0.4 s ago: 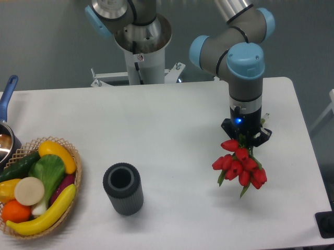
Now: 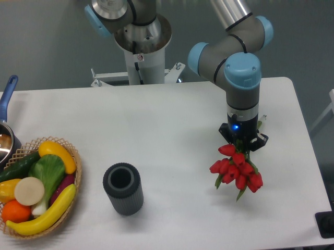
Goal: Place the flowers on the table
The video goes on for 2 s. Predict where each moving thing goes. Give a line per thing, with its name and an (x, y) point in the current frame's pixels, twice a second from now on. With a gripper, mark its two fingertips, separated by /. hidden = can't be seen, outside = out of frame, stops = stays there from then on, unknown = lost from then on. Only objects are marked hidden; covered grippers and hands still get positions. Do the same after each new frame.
red tulip bouquet: (241, 161) (237, 170) (234, 185) stops
black two-finger gripper: (239, 152)/(246, 154) (236, 160)/(243, 163) (224, 165)/(244, 172) (222, 158)/(253, 169) (231, 140)/(262, 151)

